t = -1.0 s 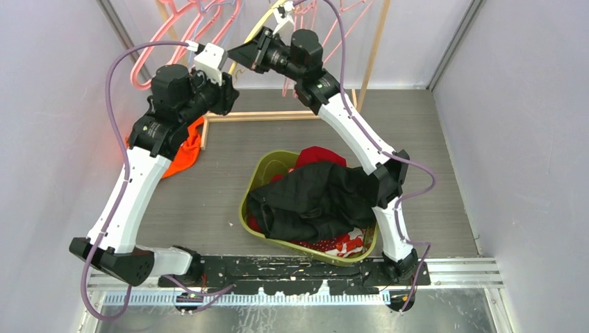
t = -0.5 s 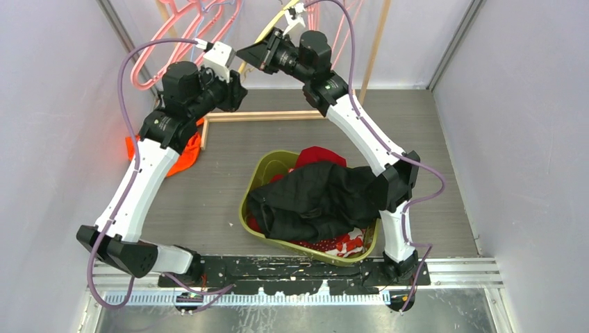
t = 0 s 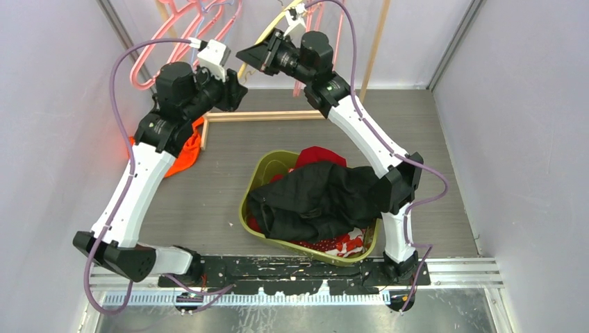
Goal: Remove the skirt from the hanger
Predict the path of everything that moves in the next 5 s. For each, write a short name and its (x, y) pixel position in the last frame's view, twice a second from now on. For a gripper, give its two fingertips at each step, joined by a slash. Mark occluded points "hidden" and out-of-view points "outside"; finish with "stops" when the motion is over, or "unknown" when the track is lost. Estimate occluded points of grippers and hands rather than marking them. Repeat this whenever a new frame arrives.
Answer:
yellow plastic hanger: (270, 29) (264, 33) (267, 32) (265, 33) (256, 39) (250, 40) (257, 26) (263, 22) (268, 22) (272, 23) (269, 26)
robot's left gripper: (234, 82)/(246, 88) (225, 76)/(238, 82) (234, 89)/(246, 94) (248, 89)/(251, 90) (228, 89)/(231, 90) (225, 84)/(228, 85) (230, 73)/(233, 74) (232, 64)/(235, 65) (242, 66)/(244, 67) (227, 61)/(254, 72) (199, 72)/(233, 85)
robot's right gripper: (236, 57)/(237, 57) (227, 69)/(228, 70) (229, 65)/(230, 66) (230, 68)/(231, 69) (235, 72)/(247, 71) (255, 79)/(271, 74) (286, 82)/(303, 76) (301, 89)/(319, 83) (308, 91)/(327, 86) (307, 93)/(331, 86) (312, 100)/(342, 91)

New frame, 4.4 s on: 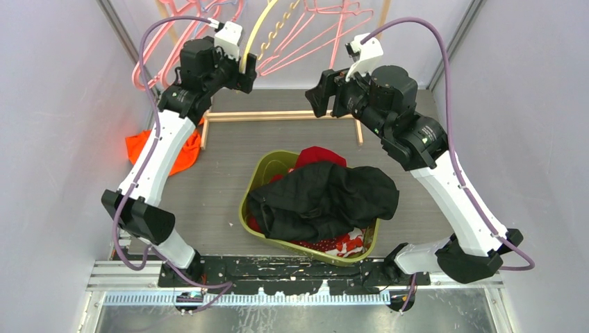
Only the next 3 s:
yellow plastic hanger: (272, 22) (269, 26) (266, 30) stops
robot's left gripper: (229, 62)/(255, 73) (204, 65)/(237, 78) (172, 127)/(207, 130) (159, 148)/(195, 147) stops
robot's right gripper: (307, 93)/(331, 85) (310, 99)/(337, 90) (348, 100)/(381, 99) (367, 112)/(398, 117) stops

